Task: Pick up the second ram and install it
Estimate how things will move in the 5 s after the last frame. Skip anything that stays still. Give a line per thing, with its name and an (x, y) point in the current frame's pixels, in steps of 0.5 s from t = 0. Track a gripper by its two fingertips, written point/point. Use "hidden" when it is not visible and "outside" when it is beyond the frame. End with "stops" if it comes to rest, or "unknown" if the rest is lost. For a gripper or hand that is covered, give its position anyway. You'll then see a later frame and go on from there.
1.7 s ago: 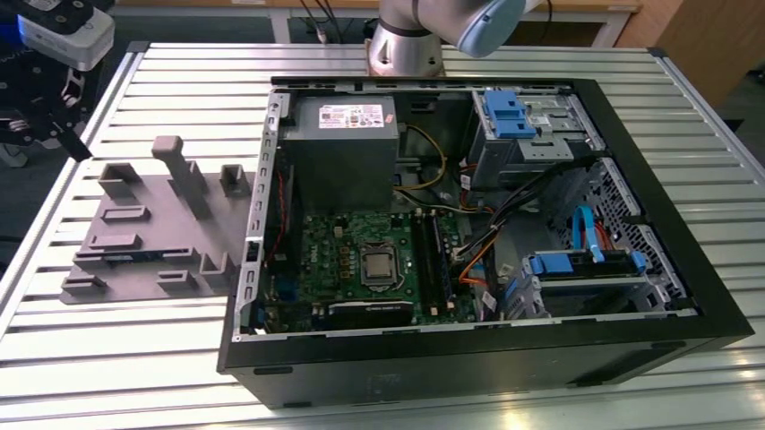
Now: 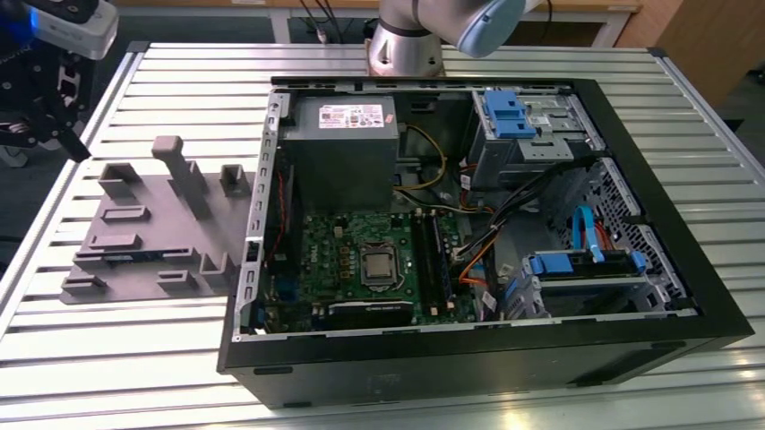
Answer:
gripper: (85, 162)/(84, 163) (84, 162)/(84, 163) (84, 163)/(83, 163) (83, 163)/(83, 164) (83, 164)/(82, 164) (82, 164)/(82, 164) (81, 165)/(81, 165) (81, 166)/(80, 166) (81, 165)/(80, 167) (86, 160)/(76, 175) (86, 164)/(77, 179)

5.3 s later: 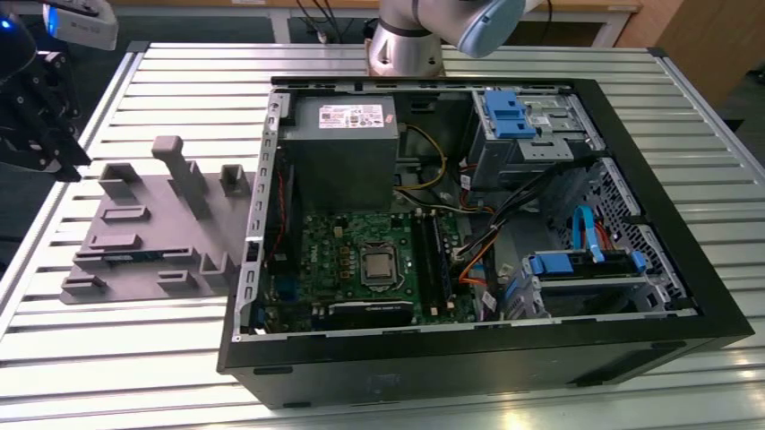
gripper: (85, 169)/(77, 184) (86, 175)/(78, 190) (89, 180)/(81, 195) (93, 183)/(83, 203) (96, 189)/(86, 209) (99, 195)/(89, 215) (103, 200)/(93, 220) (105, 204)/(96, 224) (106, 211)/(100, 225) (107, 215)/(103, 224) (108, 218)/(104, 227)

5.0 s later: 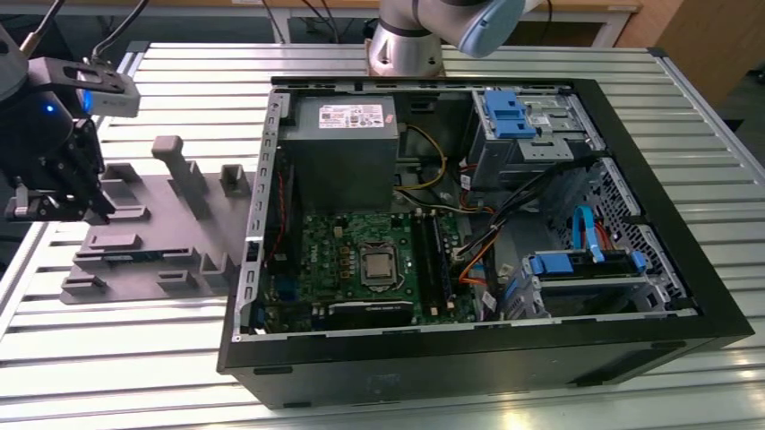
gripper: (108, 218)/(104, 227) (110, 220)/(106, 230) (113, 221)/(108, 236) (115, 225)/(110, 239) (118, 229)/(112, 244) (120, 234)/(114, 248) stops

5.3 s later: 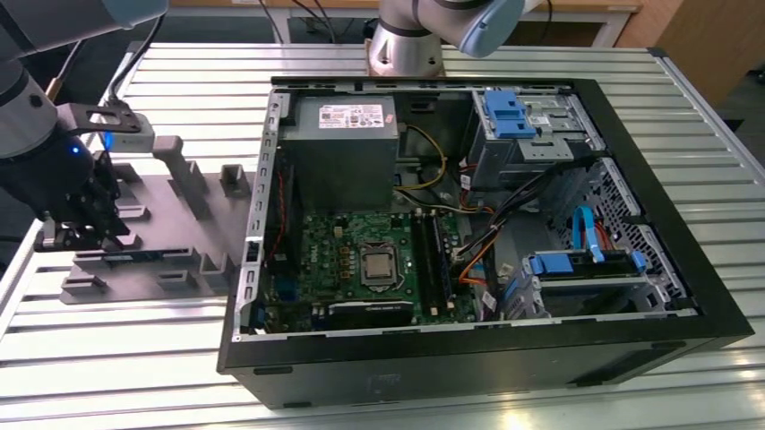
gripper: (122, 238)/(117, 252) (123, 238)/(118, 253) (125, 241)/(120, 255) (127, 244)/(122, 258) (128, 245)/(123, 259) (128, 246)/(123, 260) (129, 248)/(125, 262) stops

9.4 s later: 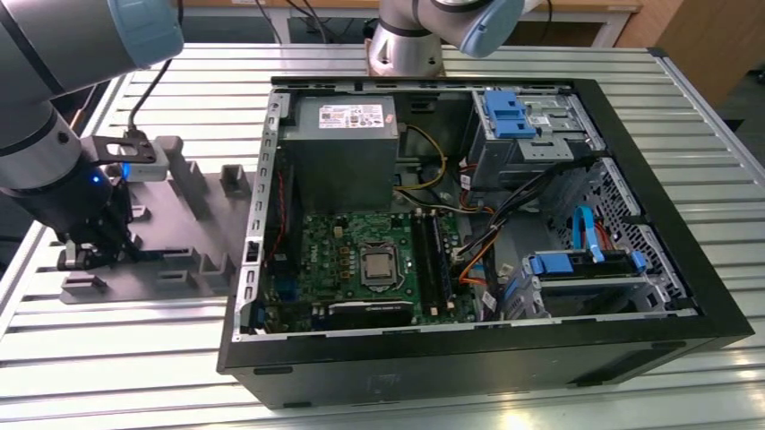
RAM stick: (135, 256) (133, 254) (130, 251) (127, 248) (125, 246) (123, 244) (121, 241) (119, 240) stops
gripper: (132, 260)/(131, 262) (131, 258)/(130, 261) (129, 256)/(128, 259) (126, 252)/(124, 255) (122, 249)/(121, 252) (120, 246)/(119, 249) (118, 244)/(117, 247) (118, 244)/(117, 247) (118, 244)/(117, 247) (116, 242)/(115, 245) (113, 239)/(112, 242)

